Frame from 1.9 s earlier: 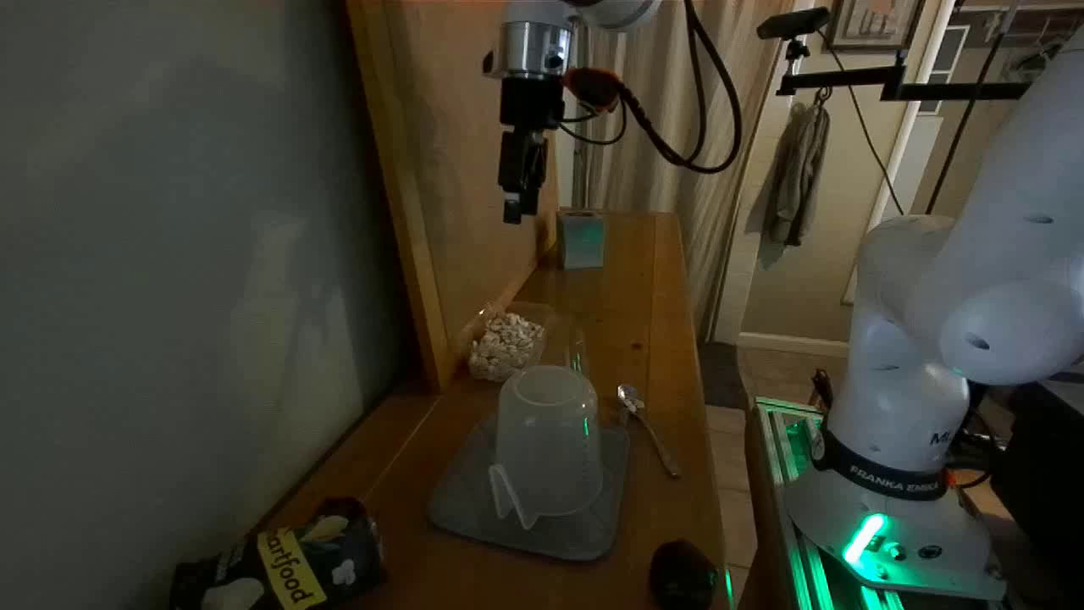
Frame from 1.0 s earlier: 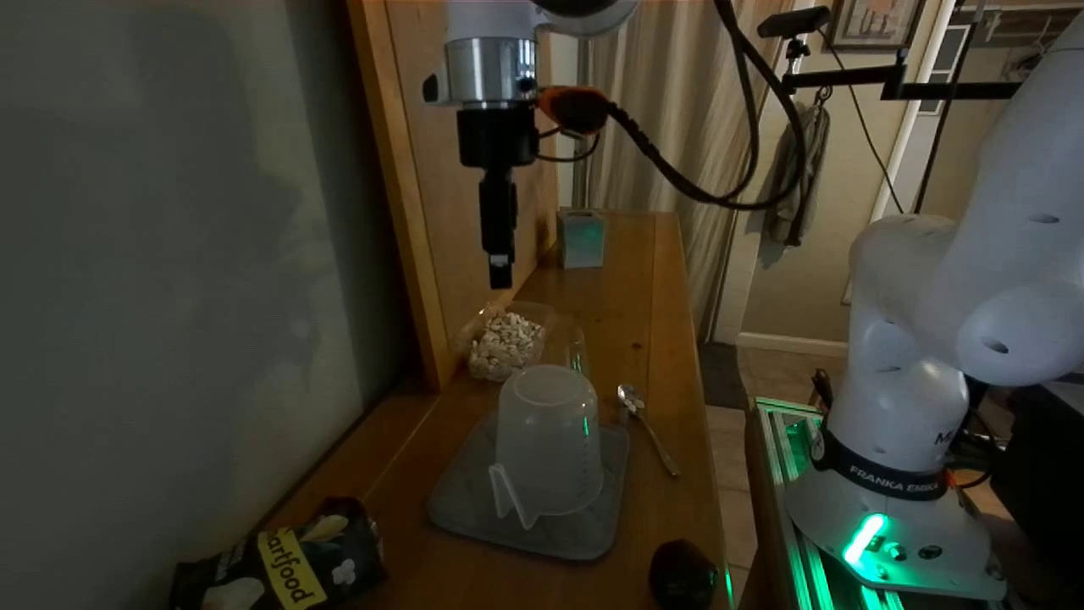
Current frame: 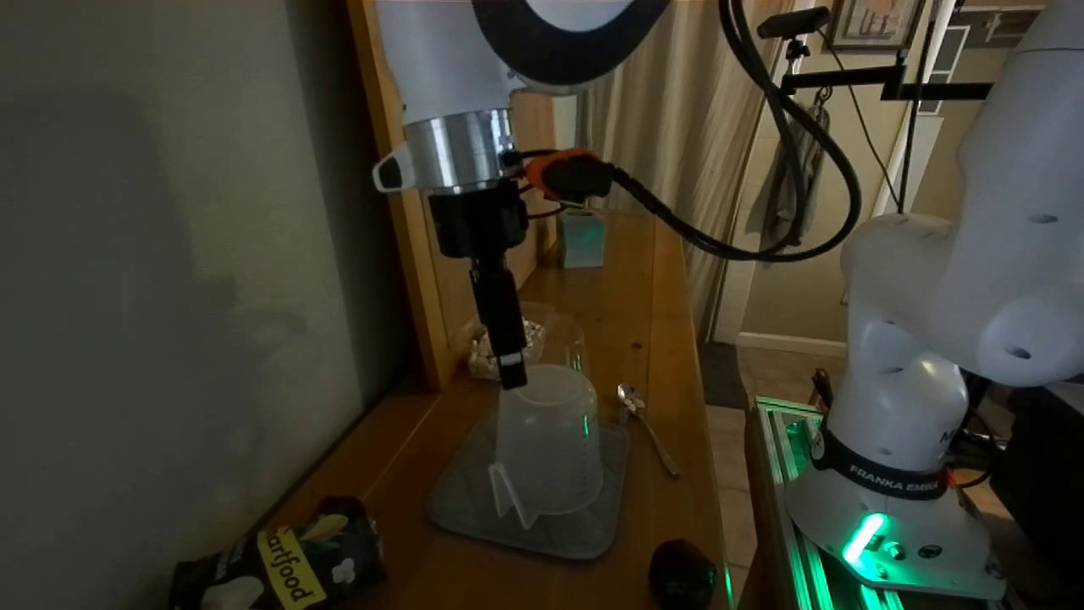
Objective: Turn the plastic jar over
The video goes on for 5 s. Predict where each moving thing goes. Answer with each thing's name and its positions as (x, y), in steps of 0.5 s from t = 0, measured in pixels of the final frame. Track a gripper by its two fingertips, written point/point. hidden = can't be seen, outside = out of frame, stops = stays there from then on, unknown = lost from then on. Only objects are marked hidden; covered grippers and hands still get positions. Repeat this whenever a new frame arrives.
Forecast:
translucent plastic measuring jug: (547, 442) (547, 442) (547, 441) (546, 436) (544, 430) (554, 422) (564, 416) (566, 415) (517, 415) (488, 413) (485, 415)
gripper: (502, 344)/(514, 383) (487, 412)/(511, 457) (482, 443)/(501, 478) (480, 451)/(501, 489) (492, 466)/(499, 479) (497, 454)/(502, 464) (538, 437)/(545, 446) (533, 445)/(541, 452) (498, 459)/(506, 466) (478, 470)/(493, 482) (423, 448)/(457, 481)

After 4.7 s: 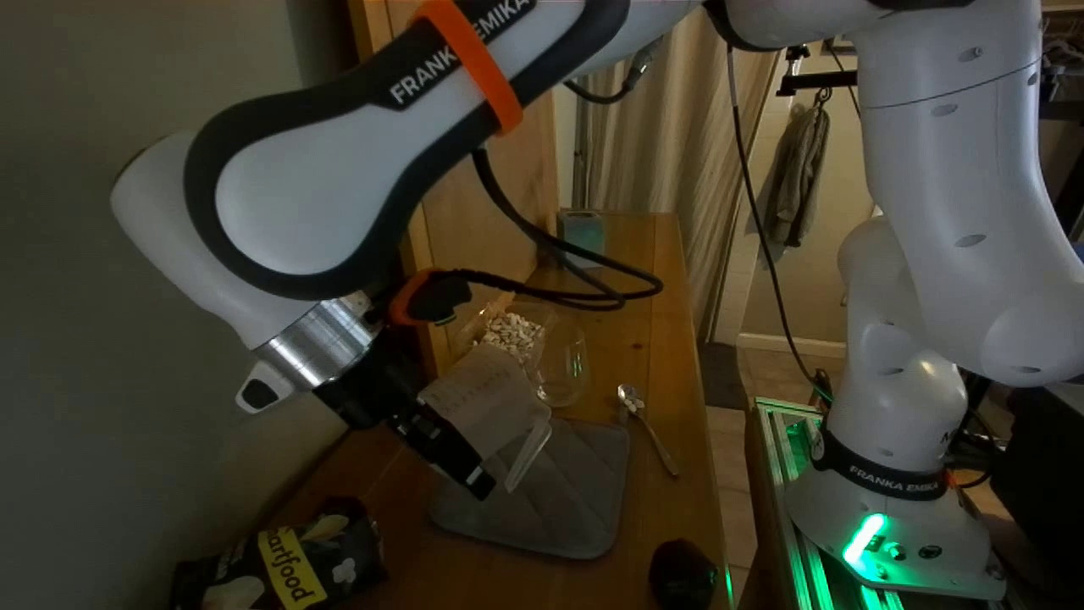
translucent plastic measuring jug: (484, 412) (486, 417) (487, 422) (488, 424) (488, 424) (486, 425) (482, 427) (481, 427) (481, 427) (494, 424) (508, 420)
gripper: (464, 469)/(487, 487) (408, 420)/(440, 461) (459, 334)/(470, 374) (511, 323)/(515, 360) (529, 319)/(512, 340) (516, 338)/(483, 335) (493, 355)/(454, 327) (494, 366)/(454, 334) (492, 378)/(465, 358) (479, 373)/(474, 369) (472, 367)/(470, 365)

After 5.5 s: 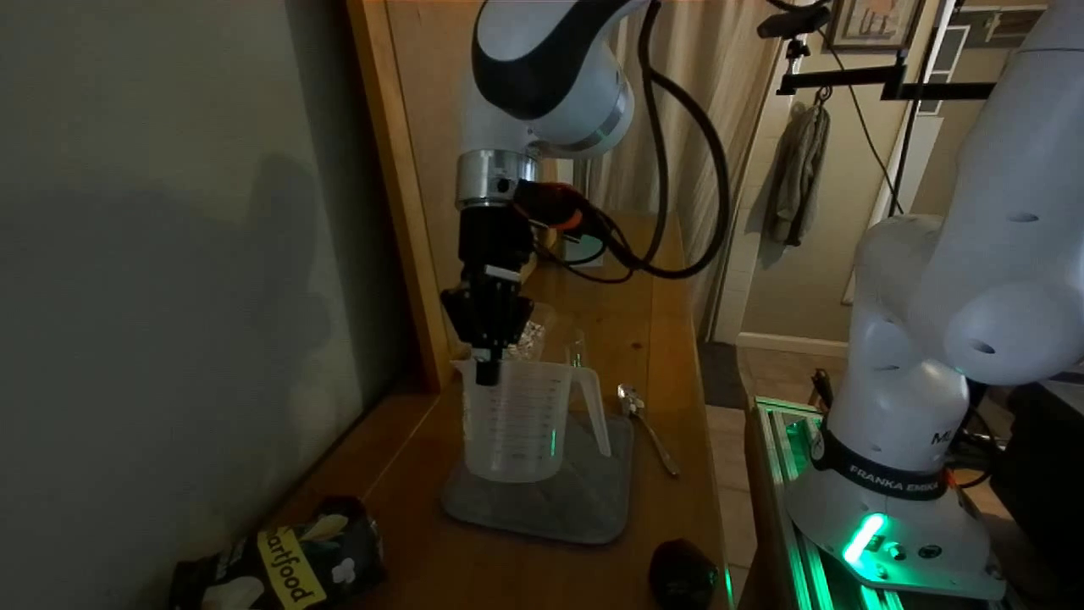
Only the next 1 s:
translucent plastic measuring jug: (522, 417) (557, 431) (557, 437)
gripper: (492, 385)/(490, 385) (526, 378)/(514, 386) (523, 353)/(492, 377)

